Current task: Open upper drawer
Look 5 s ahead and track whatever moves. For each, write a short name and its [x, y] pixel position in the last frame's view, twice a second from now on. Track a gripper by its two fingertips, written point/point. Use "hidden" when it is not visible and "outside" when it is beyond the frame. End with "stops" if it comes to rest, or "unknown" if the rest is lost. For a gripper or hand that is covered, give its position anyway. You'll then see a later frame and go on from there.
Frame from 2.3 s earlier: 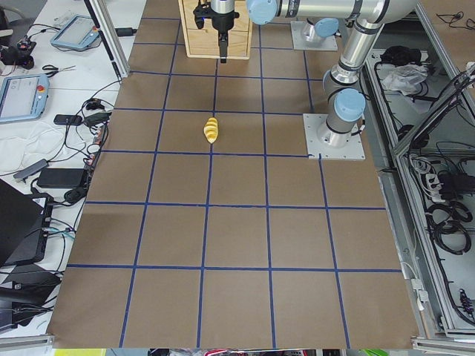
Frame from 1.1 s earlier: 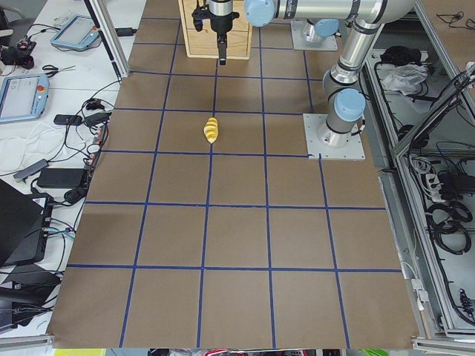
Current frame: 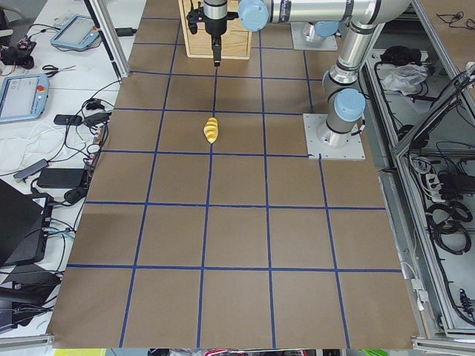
black two-finger gripper: [217, 66]/[217, 60] [215, 53]/[215, 48] [213, 40]/[213, 35] [213, 37]/[214, 31] [214, 35]/[215, 30] [215, 33]/[216, 28] [215, 33]/[216, 28] [215, 33]/[215, 28] [214, 33]/[215, 29] [212, 34]/[213, 30] [211, 36]/[211, 31]

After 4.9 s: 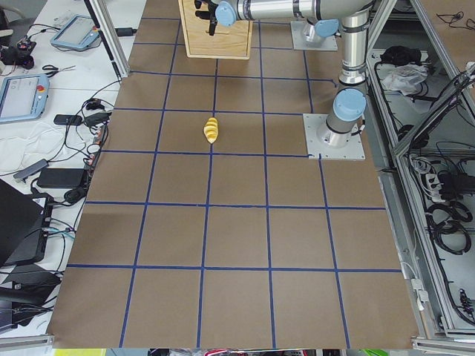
wooden upper drawer with black handle: [215, 13] [215, 14] [215, 15] [215, 16] [215, 18] [215, 19] [215, 20] [215, 21] [215, 22] stops
black two-finger gripper: [211, 36]/[212, 30] [210, 36]/[211, 31] [210, 38]/[210, 33] [209, 40]/[210, 35] [208, 42]/[209, 37] [207, 44]/[208, 39] [207, 44]/[208, 39] [207, 45]/[207, 40] [207, 47]/[207, 42] stops

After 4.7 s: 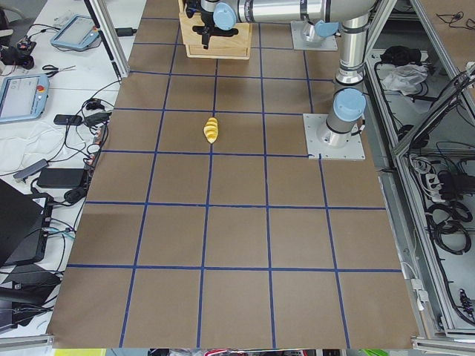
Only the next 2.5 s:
black two-finger gripper: [206, 49]/[206, 44] [204, 50]/[204, 45] [205, 49]/[205, 44] [206, 50]/[207, 45] [209, 54]/[210, 49] [212, 58]/[212, 53]

